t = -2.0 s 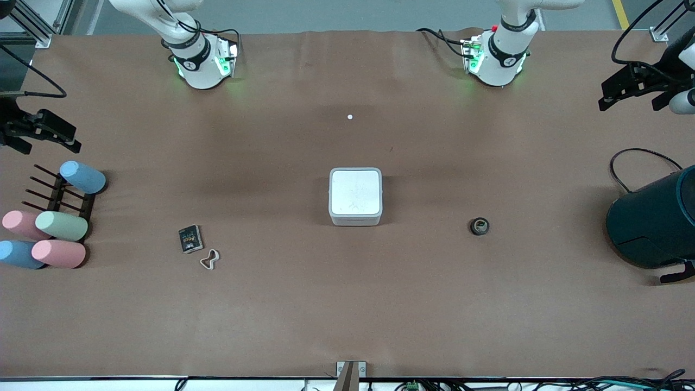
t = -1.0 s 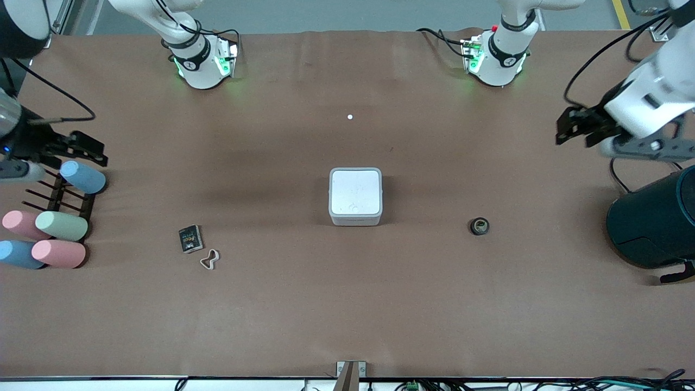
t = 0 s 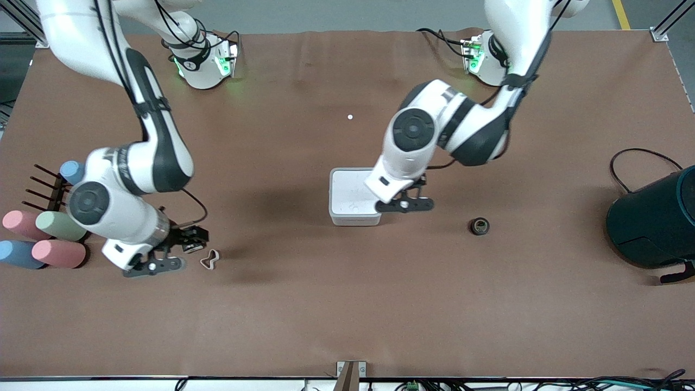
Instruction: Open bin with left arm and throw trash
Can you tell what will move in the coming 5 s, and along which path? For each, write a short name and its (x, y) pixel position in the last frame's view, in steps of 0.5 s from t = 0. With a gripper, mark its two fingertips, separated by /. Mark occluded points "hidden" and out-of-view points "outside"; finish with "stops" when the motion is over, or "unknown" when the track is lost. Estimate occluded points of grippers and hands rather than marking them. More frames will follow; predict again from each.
white bin lid: (355, 191) (355, 191) (355, 191) (355, 191) (355, 188) (355, 180) (355, 172) (355, 166) stops
bent white band: (210, 260) (210, 260) hidden hidden hidden hidden hidden (258, 248) (303, 228) (348, 197) (361, 194)
robot's left gripper: (395, 190)/(395, 190) (366, 196)/(367, 196) (360, 208)/(361, 208) (358, 207)/(358, 207) (357, 208)/(357, 208) (388, 208)/(391, 208) (447, 222)/(476, 221) (457, 220)/(489, 219) (461, 217)/(490, 216) (474, 223)/(503, 223) (471, 224)/(500, 224)
robot's right gripper: (169, 249)/(202, 243) (200, 258)/(229, 251) (200, 267)/(228, 260) (206, 267)/(226, 262) (209, 267)/(220, 264) (213, 266)/(215, 265) (218, 269)/(220, 269) (251, 259)/(252, 259) (295, 237)/(296, 237) (338, 208)/(339, 208) (347, 201)/(356, 202)

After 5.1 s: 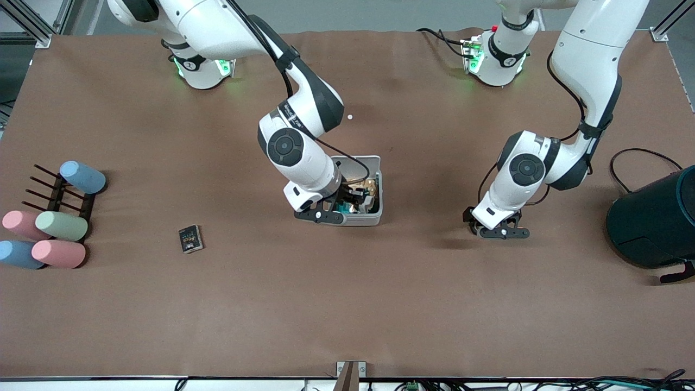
small black packet: (191, 239) (191, 239) (191, 239) (191, 239) (191, 239) (191, 239) (191, 239) (191, 239) (200, 238) (257, 229) (320, 206)
black tape roll: (479, 226) (479, 226) (479, 226) hidden hidden hidden hidden hidden hidden (358, 195) (358, 195)
robot's left gripper: (471, 224)/(500, 225) (470, 228)/(498, 228) (471, 229)/(491, 228) (472, 229)/(488, 229) (440, 219)/(459, 218) (368, 199)/(386, 197) (348, 199)/(365, 197) (338, 198)/(365, 195) (352, 204)/(383, 197) (429, 203)/(464, 191) (497, 195)/(535, 181)
robot's right gripper: (344, 202)/(357, 203) (298, 219)/(328, 220) (224, 250)/(253, 242) (183, 252)/(210, 239) (174, 244)/(201, 233) (177, 245)/(203, 234) (181, 245)/(205, 235) (189, 244)/(201, 238) (196, 246)/(209, 241) (251, 235)/(264, 232) (311, 213)/(325, 213)

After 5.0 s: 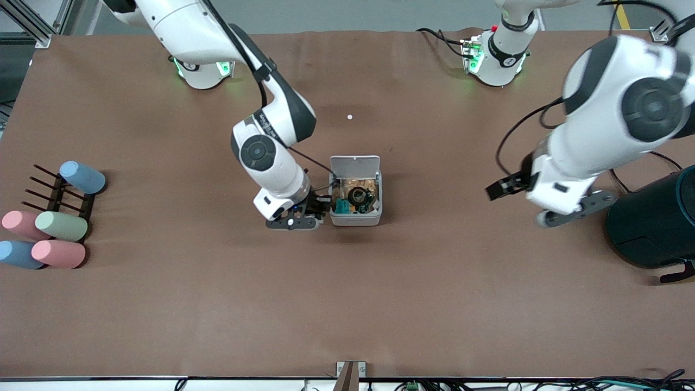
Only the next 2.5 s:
small black packet: (319, 206) (329, 201) (339, 196) (343, 191) stops
robot's left gripper: (493, 196)/(529, 182) (543, 175)/(585, 165) (584, 150)/(631, 144) (588, 136)/(635, 131) (599, 124)/(647, 121) (596, 127)/(644, 125)
robot's right gripper: (309, 213)/(323, 213) (337, 198)/(351, 198) (332, 193)/(359, 192) (299, 202)/(330, 202) (200, 206)/(236, 203) (81, 192)/(119, 193)

